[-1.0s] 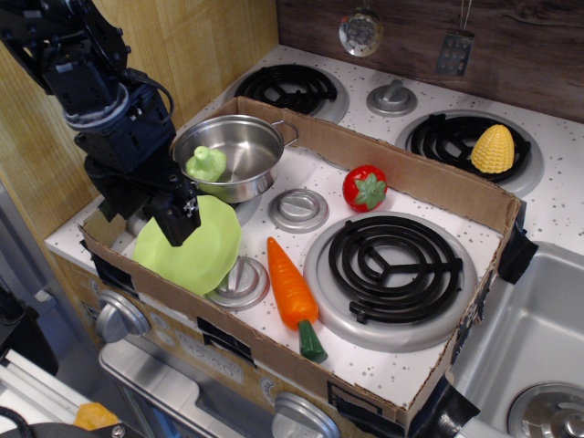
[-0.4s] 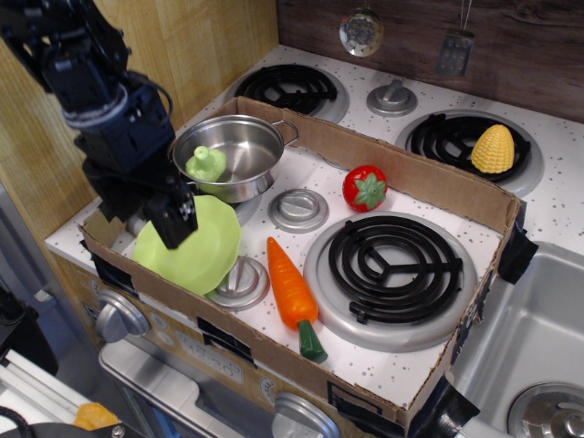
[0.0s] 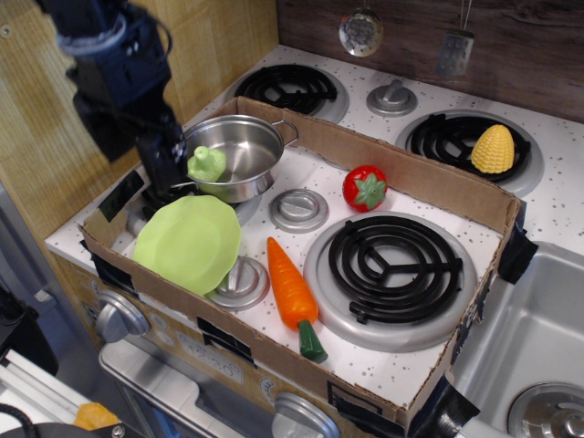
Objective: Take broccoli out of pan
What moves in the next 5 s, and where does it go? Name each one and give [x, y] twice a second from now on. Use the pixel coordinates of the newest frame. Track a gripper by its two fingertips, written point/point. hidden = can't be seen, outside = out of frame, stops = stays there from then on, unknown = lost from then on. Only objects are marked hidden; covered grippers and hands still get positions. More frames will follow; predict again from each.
green toy broccoli: [206, 163] [206, 163] [206, 163] [206, 165] [205, 167] [206, 172] [203, 162] [203, 133] [289, 191] [346, 242] [386, 263]
black robot gripper: [111, 159]/[166, 192] [145, 142]/[190, 176] [179, 126]/[214, 160] [186, 139]/[218, 171] [183, 147]/[214, 177] [194, 169]/[207, 179] [193, 162]/[202, 167] [190, 128]/[203, 136] [272, 186]/[294, 198] [327, 237]/[352, 250] [368, 260]/[393, 272]

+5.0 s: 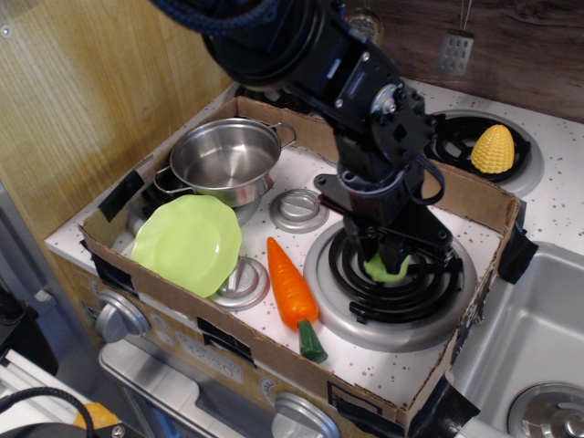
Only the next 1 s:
green toy broccoli: [386, 263] [394, 254] [401, 245]
black robot gripper: [368, 260]/[393, 272] [335, 208]/[383, 235] [302, 155]/[373, 198]

